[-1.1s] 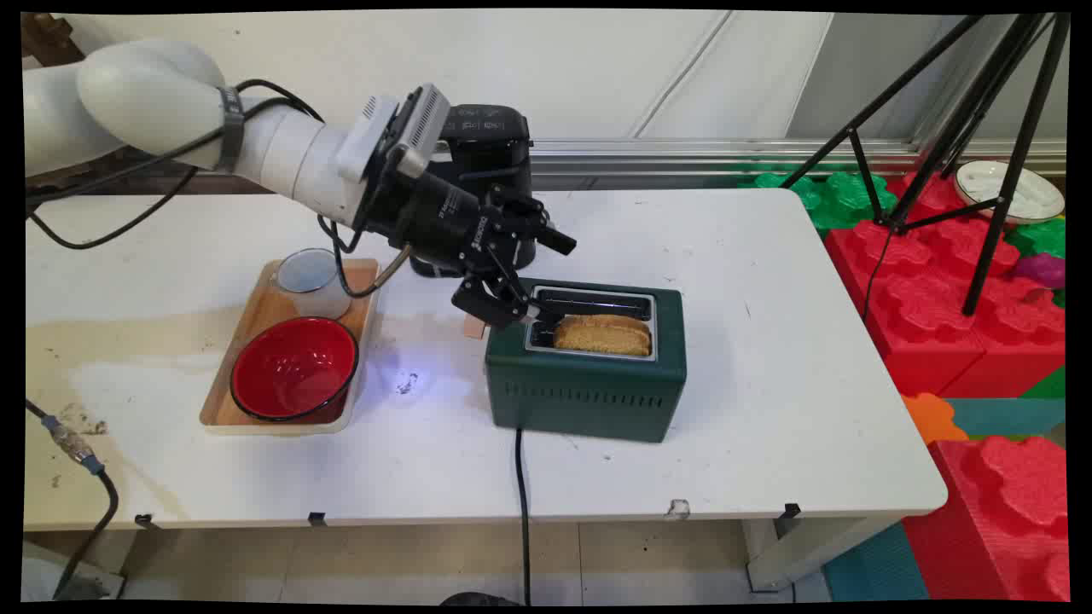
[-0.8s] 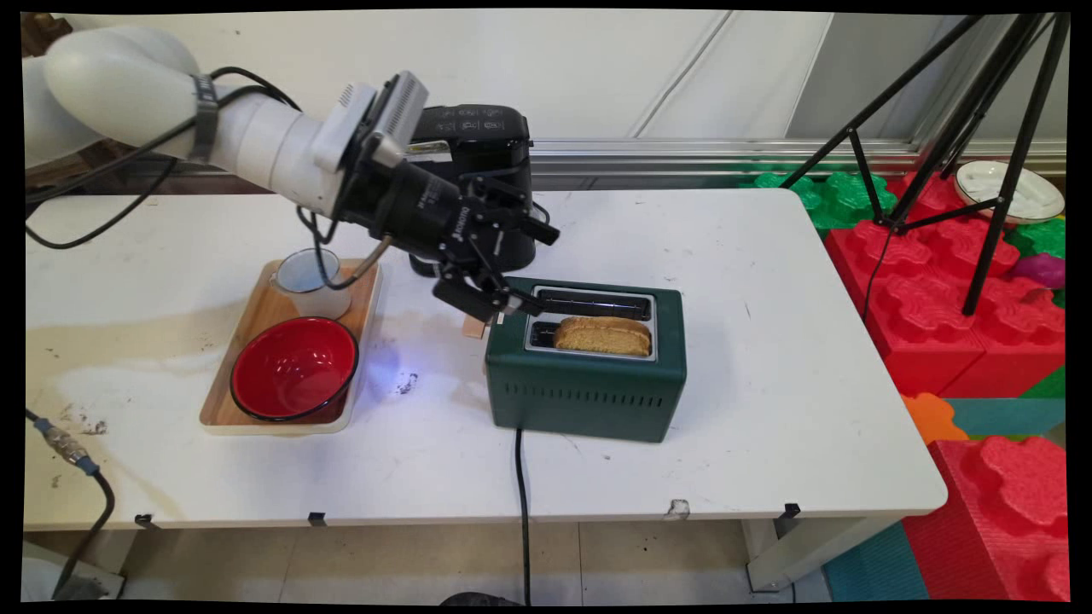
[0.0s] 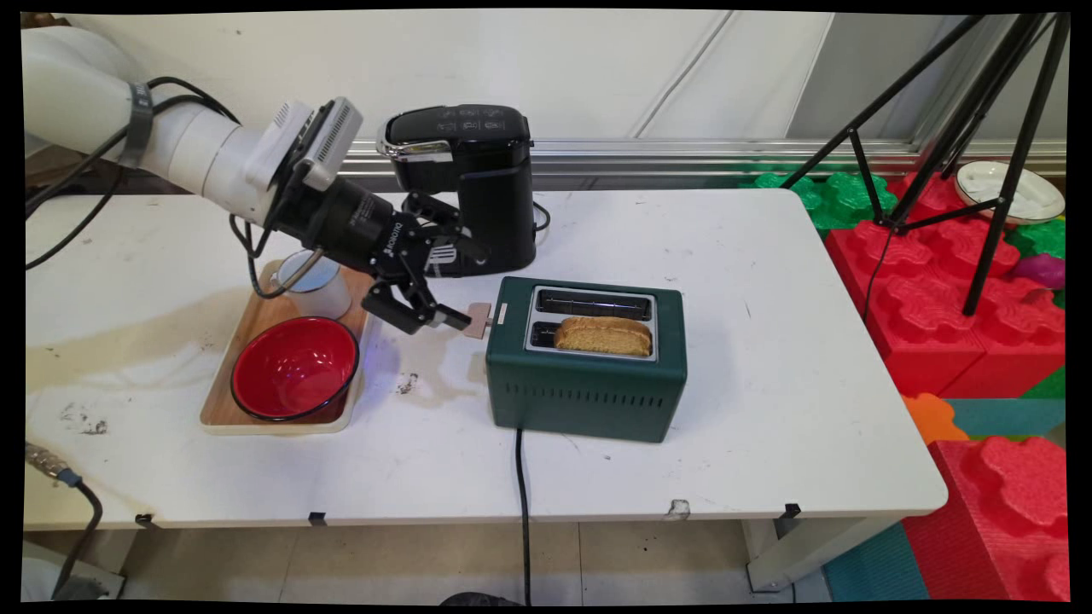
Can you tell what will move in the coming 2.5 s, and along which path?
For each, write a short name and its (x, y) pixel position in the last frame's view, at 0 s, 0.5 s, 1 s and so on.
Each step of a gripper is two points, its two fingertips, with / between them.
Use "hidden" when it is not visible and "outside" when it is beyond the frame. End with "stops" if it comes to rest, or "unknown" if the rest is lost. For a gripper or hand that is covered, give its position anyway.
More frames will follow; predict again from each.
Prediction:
black robot gripper: (467, 324)/(488, 254) (455, 318)/(474, 251) (467, 298)/(473, 287) (474, 311)/(479, 303) (479, 323)/(484, 315) (481, 331)/(486, 322)

